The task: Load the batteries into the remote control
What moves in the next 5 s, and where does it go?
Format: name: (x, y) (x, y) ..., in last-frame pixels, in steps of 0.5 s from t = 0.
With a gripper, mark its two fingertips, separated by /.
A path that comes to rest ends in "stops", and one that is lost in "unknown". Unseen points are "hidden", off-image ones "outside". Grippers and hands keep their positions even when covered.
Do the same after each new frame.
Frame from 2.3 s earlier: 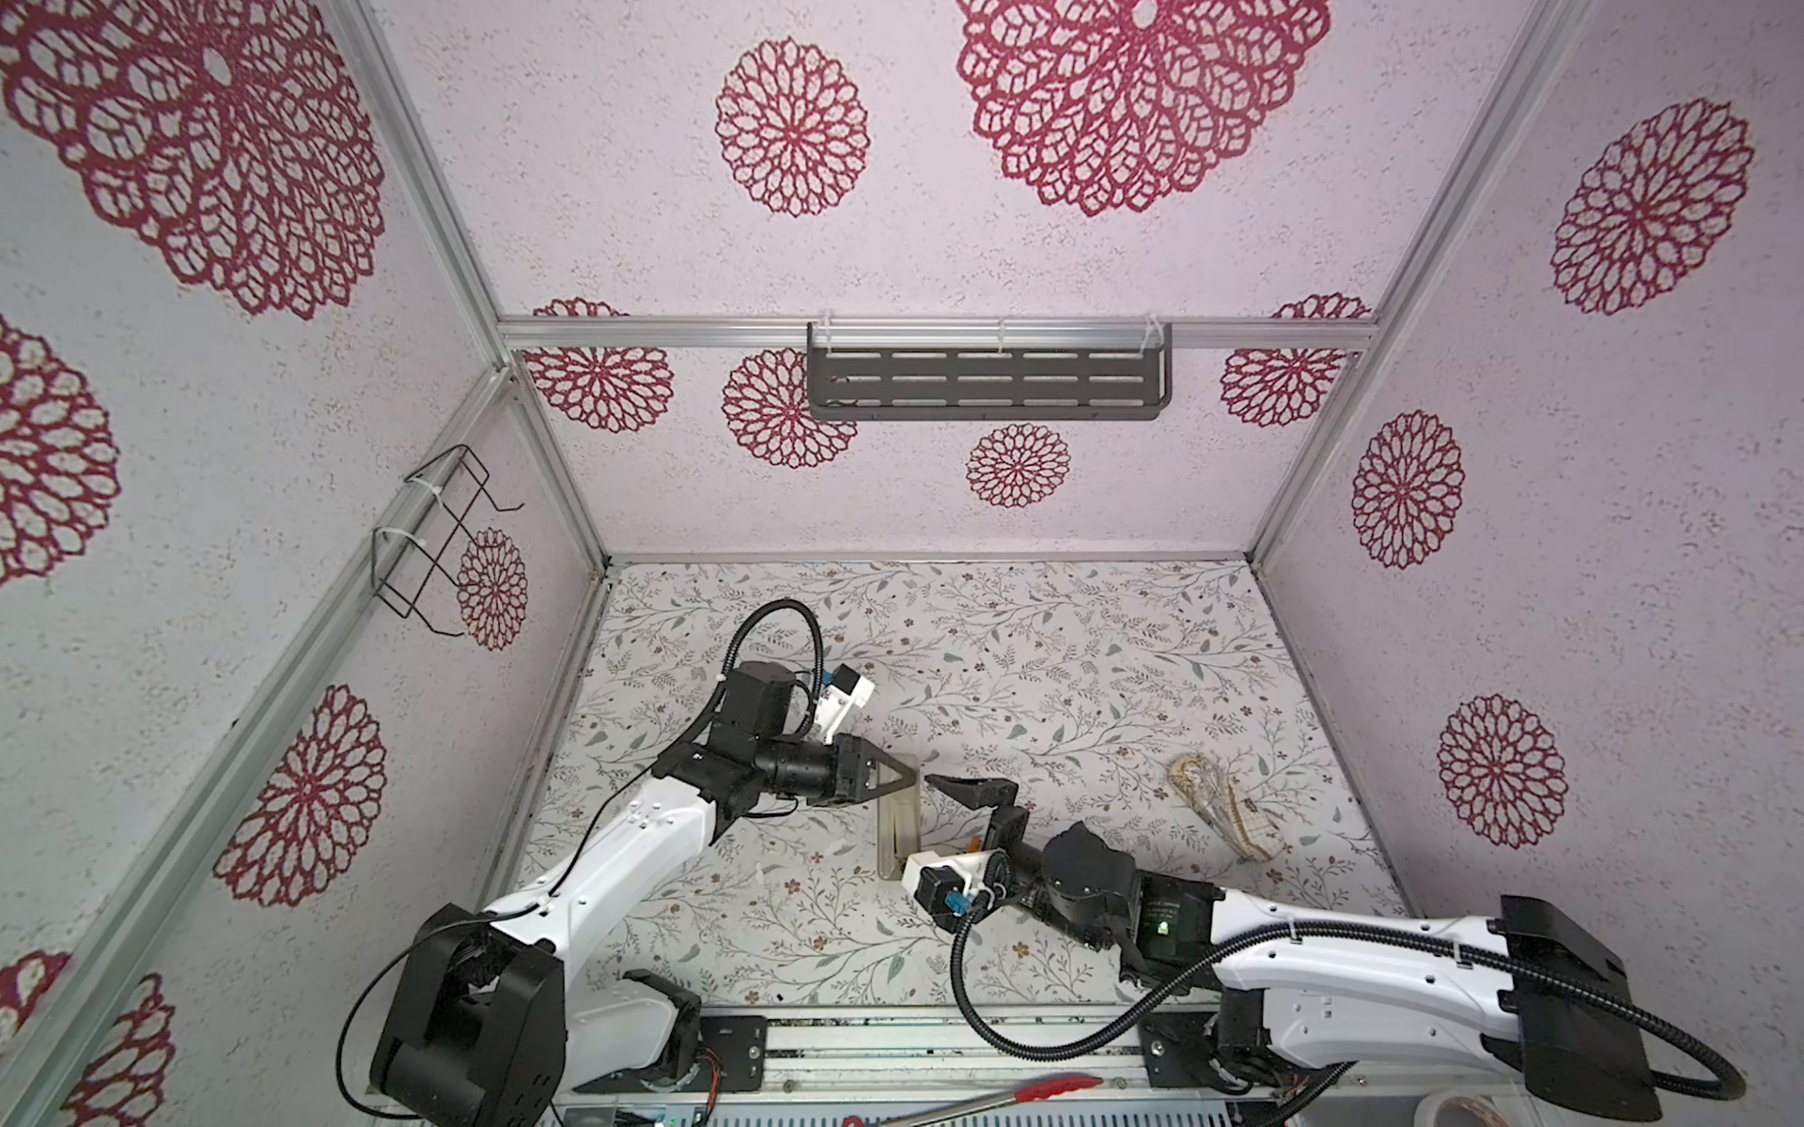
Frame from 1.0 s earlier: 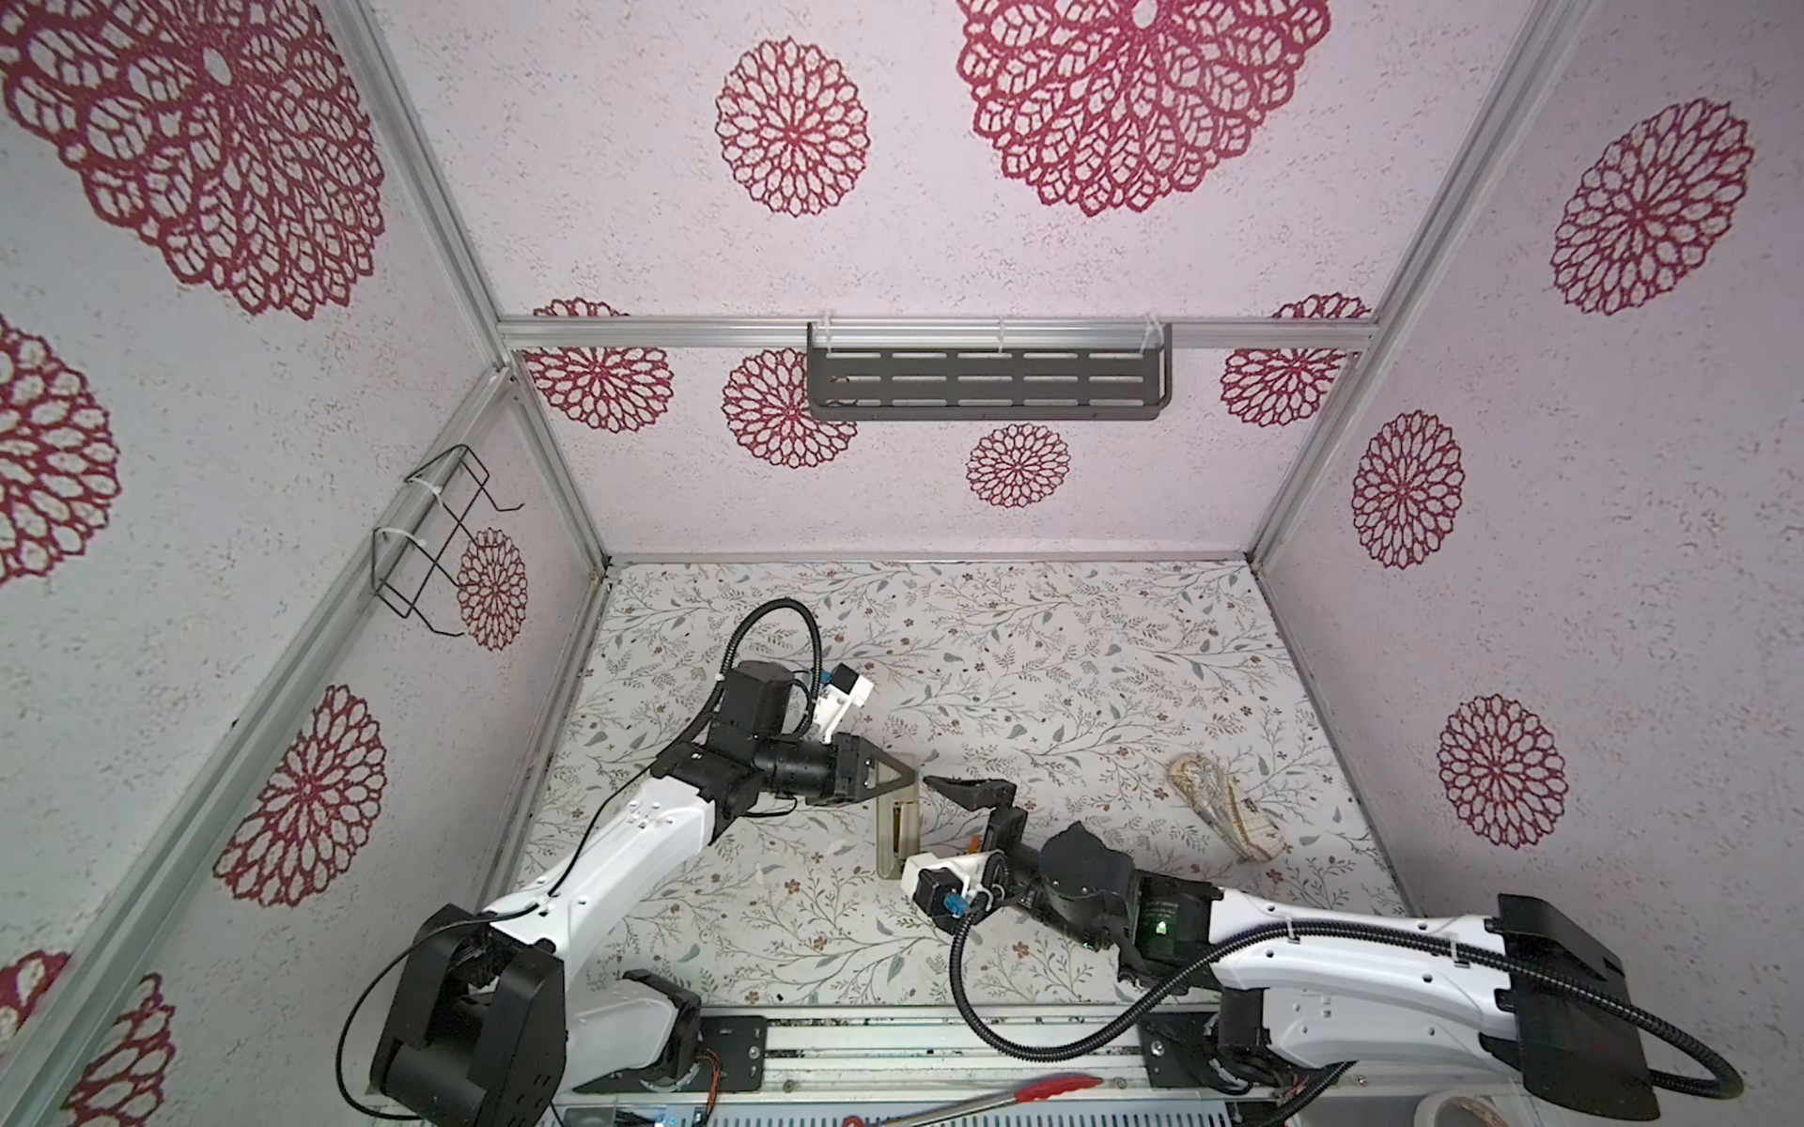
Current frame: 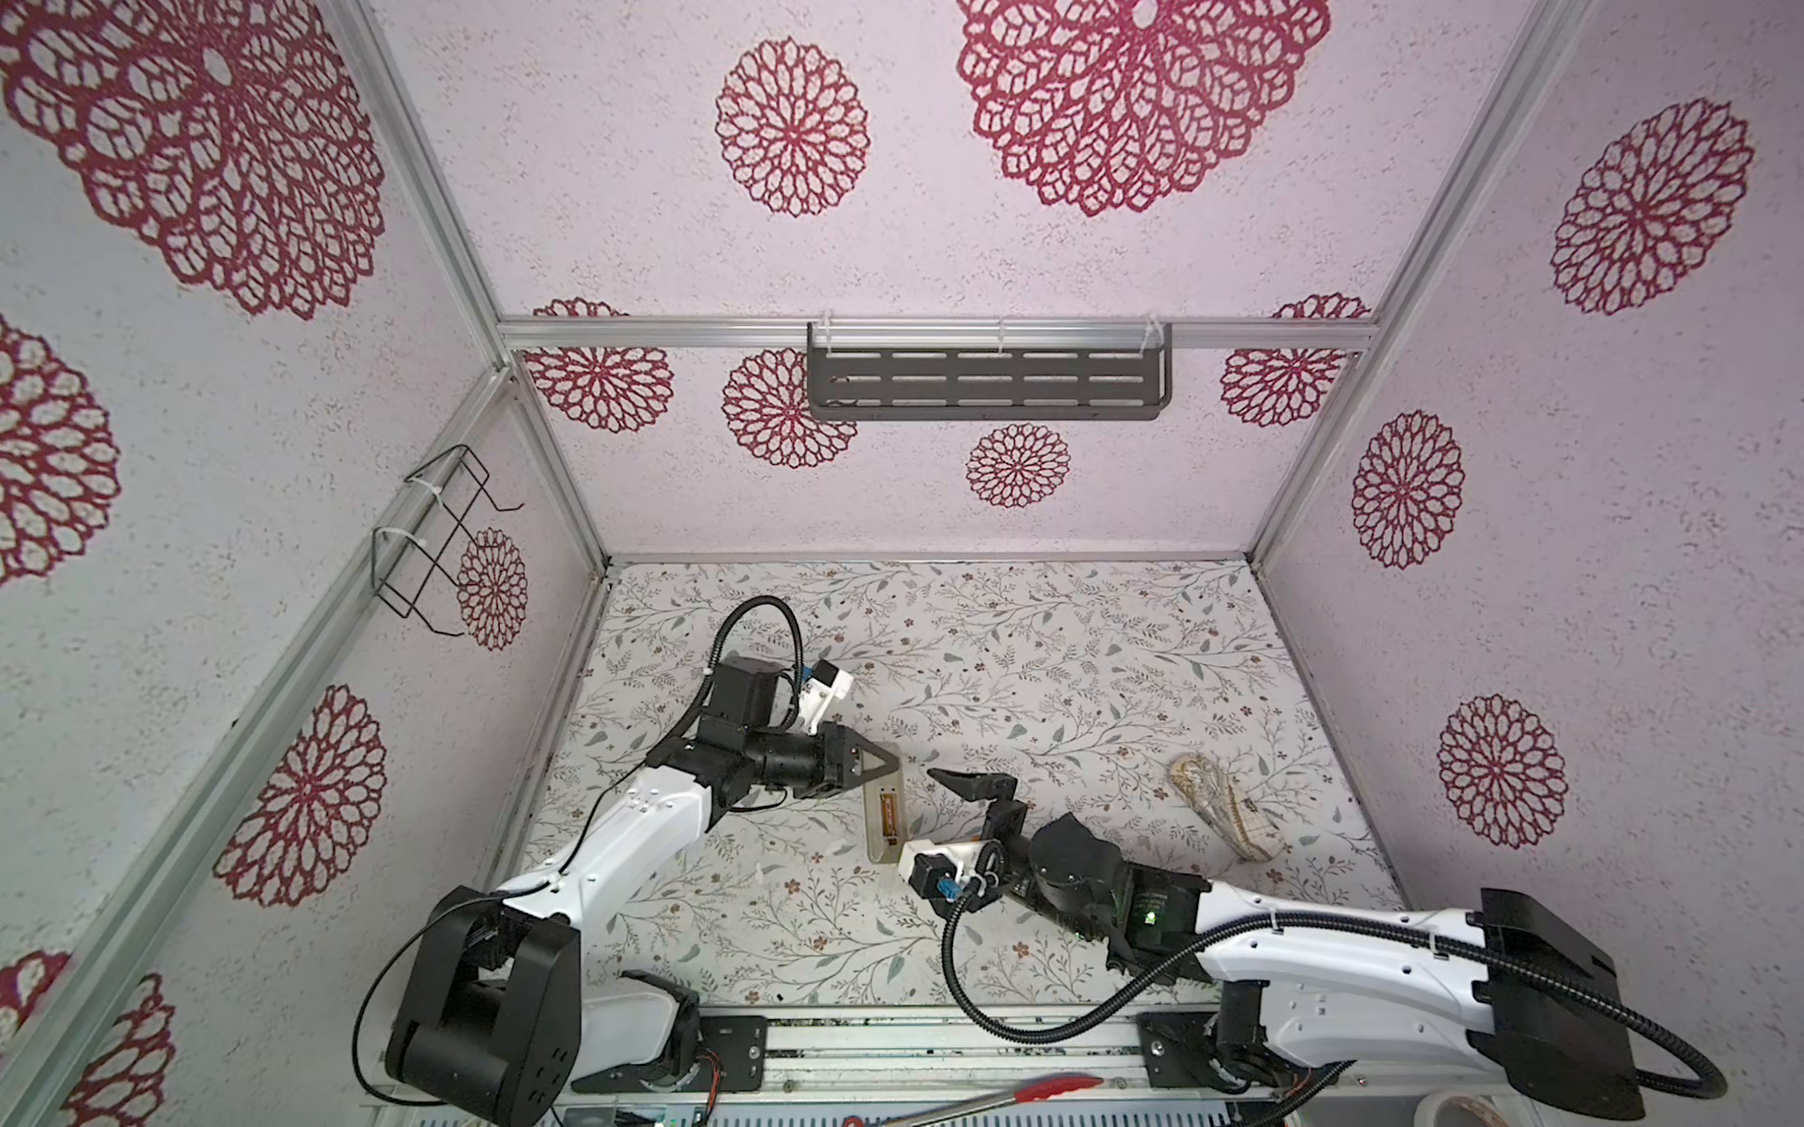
beige remote control: (885, 809) (864, 798) (847, 801) (850, 811) (856, 818) (867, 825) stops
orange battery: (888, 814) (867, 804) (852, 807) (856, 816) (862, 824) (873, 830) stops
robot's left gripper: (888, 769)/(896, 765) (859, 761)/(869, 756) (838, 764)/(849, 759) (840, 782)/(852, 776) (844, 777)/(855, 773) (859, 786)/(868, 784) stops
robot's right gripper: (908, 857)/(930, 774) (929, 807)/(967, 732) (982, 775)/(1046, 731) (970, 806)/(1018, 785) (951, 817)/(989, 802) (951, 827)/(985, 815) (952, 831)/(980, 821) (954, 837)/(982, 829) (962, 846)/(986, 839) stops

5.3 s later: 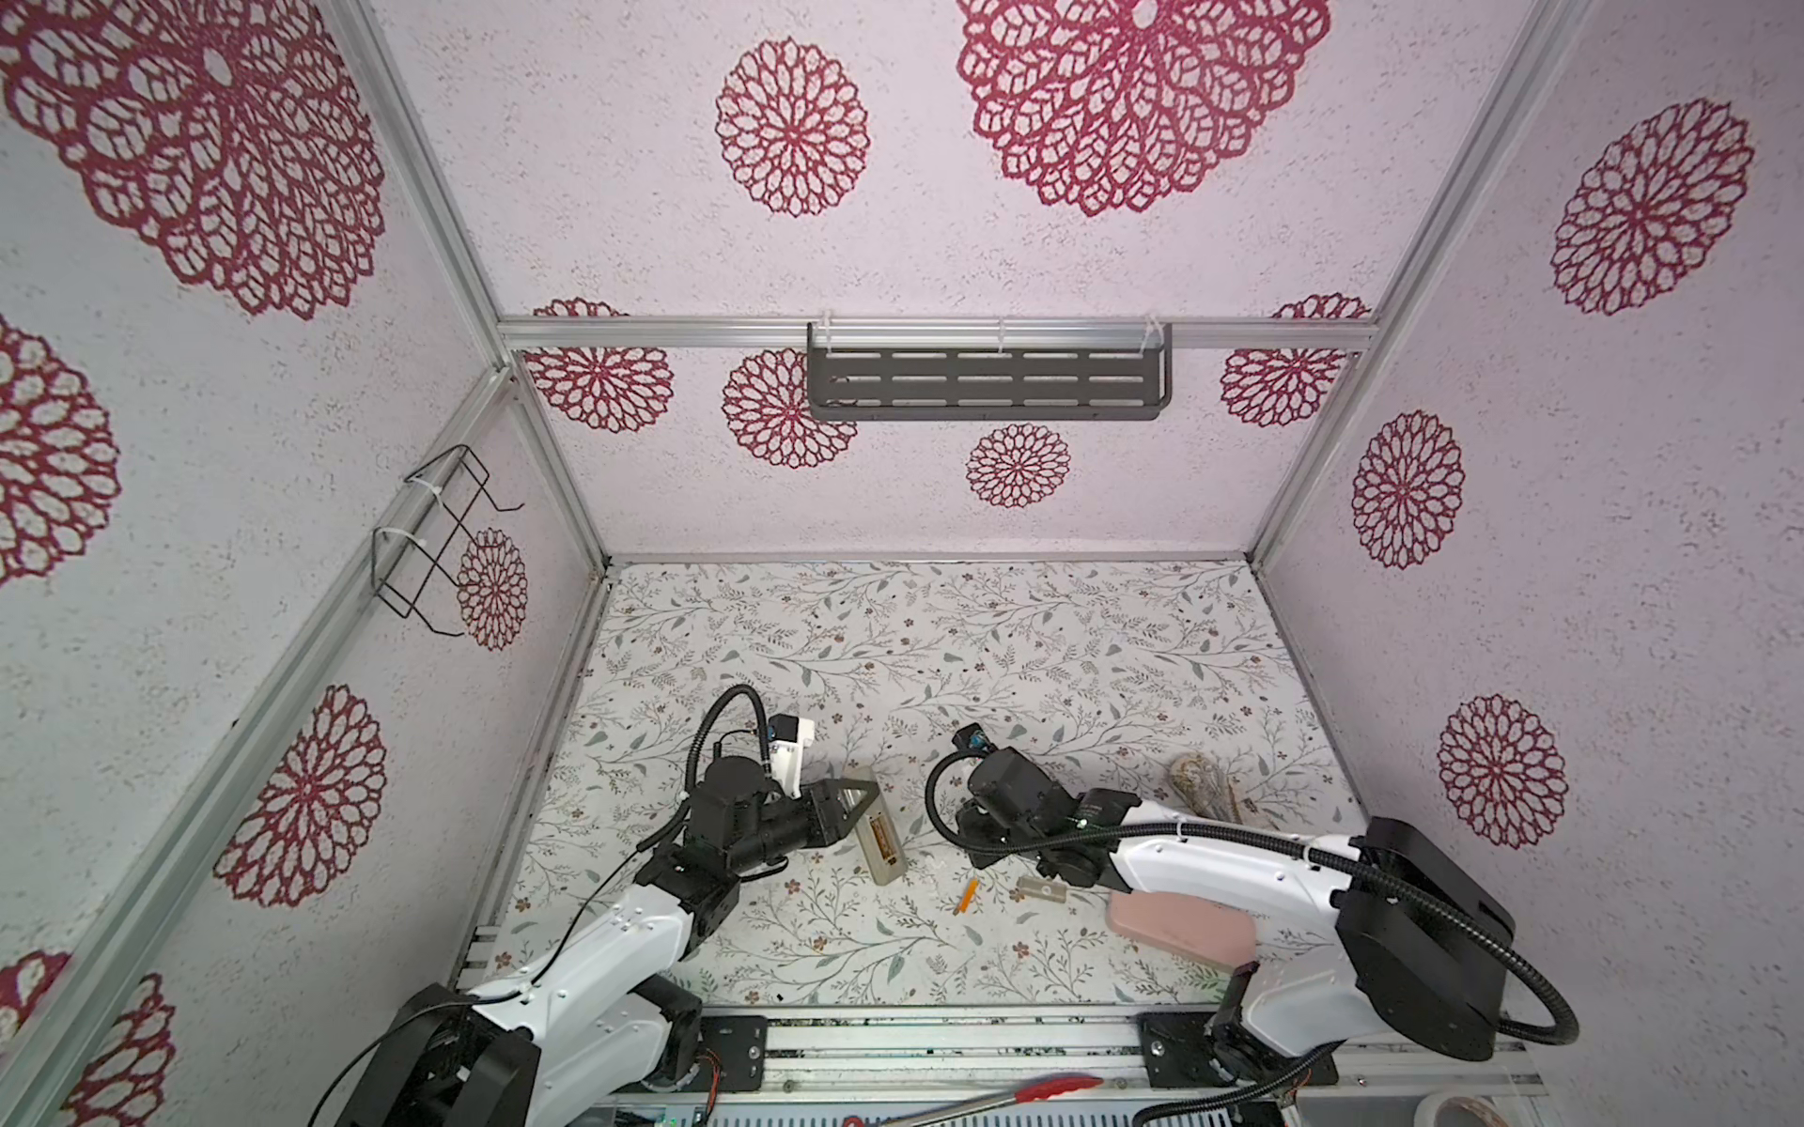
beige remote control: (877, 834) (885, 823) (891, 806) stops
orange battery: (882, 840) (891, 826) stops
robot's left gripper: (867, 792)/(877, 791) (876, 781)/(885, 779) (881, 764)/(890, 762) stops
robot's right gripper: (963, 817)/(969, 813) (956, 803)/(962, 799) (928, 801)/(933, 796) (912, 792)/(917, 785) (902, 794)/(907, 788) stops

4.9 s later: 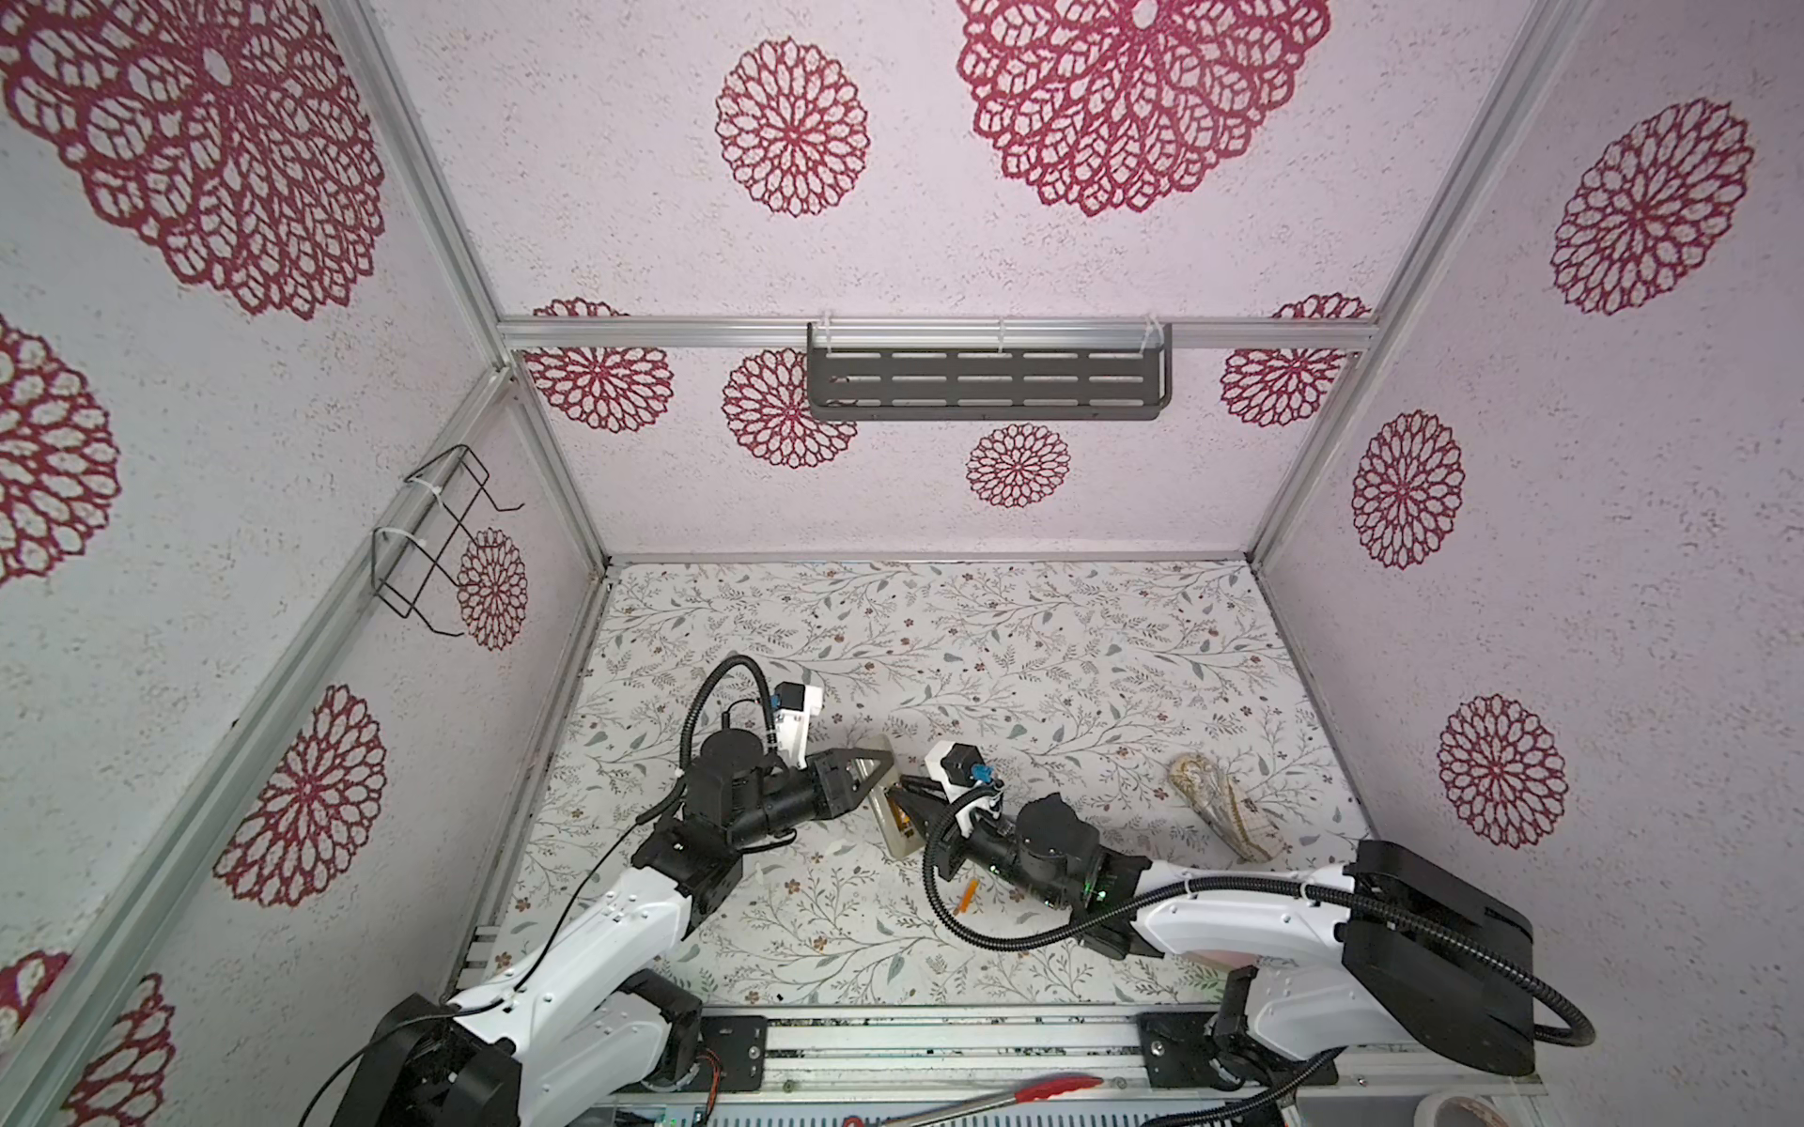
orange battery: (902, 803) (900, 801) (902, 797) (902, 810) (902, 827) (904, 835) (905, 840) (905, 841) (905, 842) hidden hidden
robot's right gripper: (891, 793)/(901, 781) (888, 804)/(905, 783) (888, 811)/(920, 764) (916, 818)/(932, 772) (919, 829)/(927, 788) (924, 827)/(928, 793) (918, 832)/(919, 800) stops

